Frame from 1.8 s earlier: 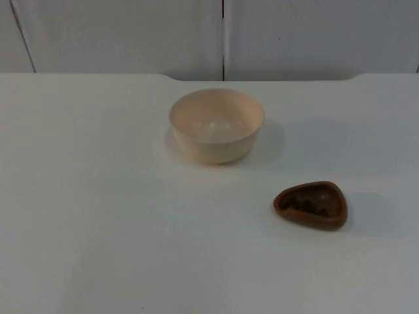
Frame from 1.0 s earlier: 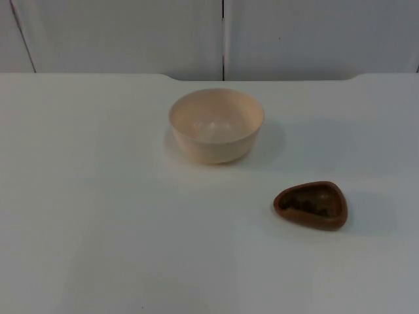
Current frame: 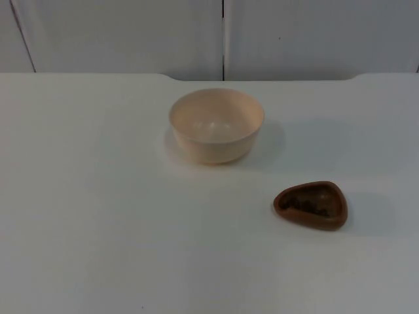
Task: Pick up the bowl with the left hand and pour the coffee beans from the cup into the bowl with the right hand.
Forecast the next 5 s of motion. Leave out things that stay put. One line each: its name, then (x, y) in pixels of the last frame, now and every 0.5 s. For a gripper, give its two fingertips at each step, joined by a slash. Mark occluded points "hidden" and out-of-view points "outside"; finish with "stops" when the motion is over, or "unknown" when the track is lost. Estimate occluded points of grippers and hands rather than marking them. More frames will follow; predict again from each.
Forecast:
robot's left gripper: outside outside outside outside (35, 51)/(102, 41) (93, 75)/(152, 68) (128, 70)/(182, 60) (140, 103)/(190, 92) (148, 118)/(195, 106) (141, 128)/(186, 115) (155, 126)/(185, 118)

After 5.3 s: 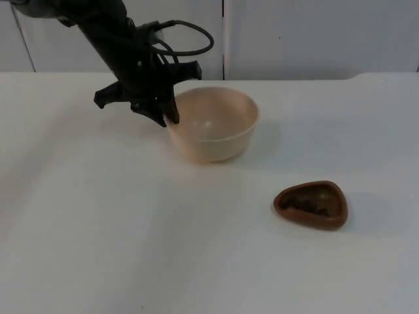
pale pink bowl: (211, 124) (209, 104) (207, 83) (207, 79) (187, 112) (152, 160) (141, 195) (178, 201) (177, 202) (180, 192) (180, 191)
robot's left gripper: (170, 122)/(176, 120) (173, 112)/(173, 112) (169, 84)/(170, 84) (163, 76)/(163, 76) (145, 105)/(145, 105) (98, 161)/(99, 161) (91, 195)/(92, 195) (123, 199)/(124, 199) (122, 199)/(123, 199) (124, 195)/(124, 195) (124, 194)/(125, 194)

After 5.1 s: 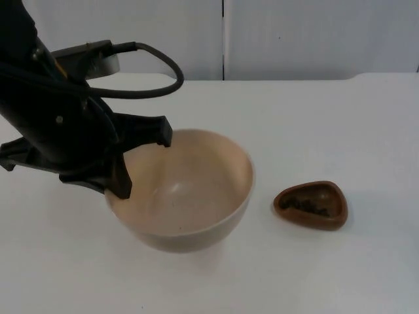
brown wooden cup: (313, 205) (313, 205) (313, 205) (313, 205) (313, 205) (313, 205) (313, 205) (313, 205) (313, 205) (314, 205) (318, 190)
coffee beans: (304, 207) (304, 207) (304, 207) (304, 207) (304, 207) (304, 207) (304, 207) (304, 207) (304, 207) (305, 207) (309, 191)
robot's right gripper: outside outside outside outside (369, 120)/outside (349, 145)/(410, 139) (350, 165)/(408, 159) (327, 187)/(381, 181) (319, 202)/(369, 198) (334, 199)/(352, 197) (339, 198)/(346, 197)

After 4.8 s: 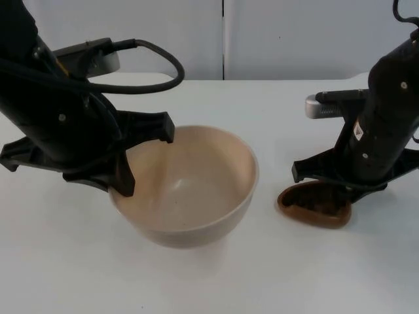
brown wooden cup: (316, 204) (321, 169) (368, 118) (410, 127) (411, 97) (288, 90) (264, 80) (255, 50) (246, 26) (236, 12) (226, 0)
coffee beans: (307, 205) (311, 171) (354, 120) (408, 131) (397, 102) (272, 97) (247, 89) (240, 62) (230, 40) (219, 26) (208, 13)
robot's right gripper: (339, 198)/(346, 198) (342, 170)/(349, 169) (402, 102)/(410, 101) outside outside (296, 69)/(304, 67) (279, 53)/(286, 47) (258, 3)/outside outside outside outside

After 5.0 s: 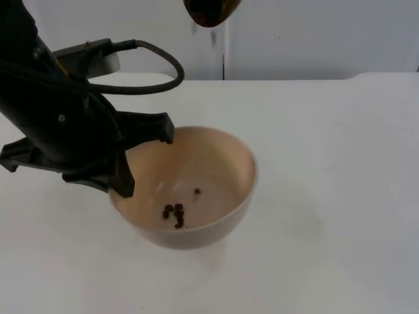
brown wooden cup: (226, 0) hidden hidden hidden hidden (211, 0) (225, 16) (238, 34) (254, 39) (285, 58) (317, 77)
coffee beans: (208, 13) (192, 125) (179, 215) (179, 215) (179, 215) (179, 215) (182, 214) (182, 215) (181, 215) (178, 216) (175, 217)
robot's right gripper: outside outside outside outside outside outside outside outside (258, 3)/outside (286, 15)/(293, 12) (338, 69)/(345, 67)

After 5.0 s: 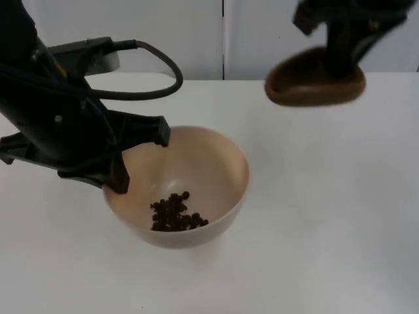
pale pink bowl: (176, 186) (174, 211) (174, 216) (174, 214) (175, 211) (175, 211) (174, 223) stops
brown wooden cup: (317, 77) (334, 151) (335, 201) (329, 222) (327, 224) (327, 224) (327, 224) (325, 222) stops
coffee beans: (175, 217) (170, 239) (169, 243) (170, 240) (171, 237) (170, 237) (170, 249) stops
robot's left gripper: (122, 188)/(123, 188) (122, 215)/(123, 215) (125, 211)/(126, 211) (125, 211)/(125, 211) (126, 208)/(127, 208) (127, 206)/(127, 206) (126, 219)/(127, 219) (108, 217)/(146, 222) (95, 152)/(159, 155) (49, 8)/(127, 0) outside
robot's right gripper: (338, 69)/(345, 67) (362, 149)/(369, 147) (357, 193)/(363, 191) (349, 218)/(356, 216) (348, 217)/(354, 216) (348, 217)/(354, 215) (348, 217)/(354, 215) (336, 219)/(363, 213) (331, 149)/(378, 140) outside outside

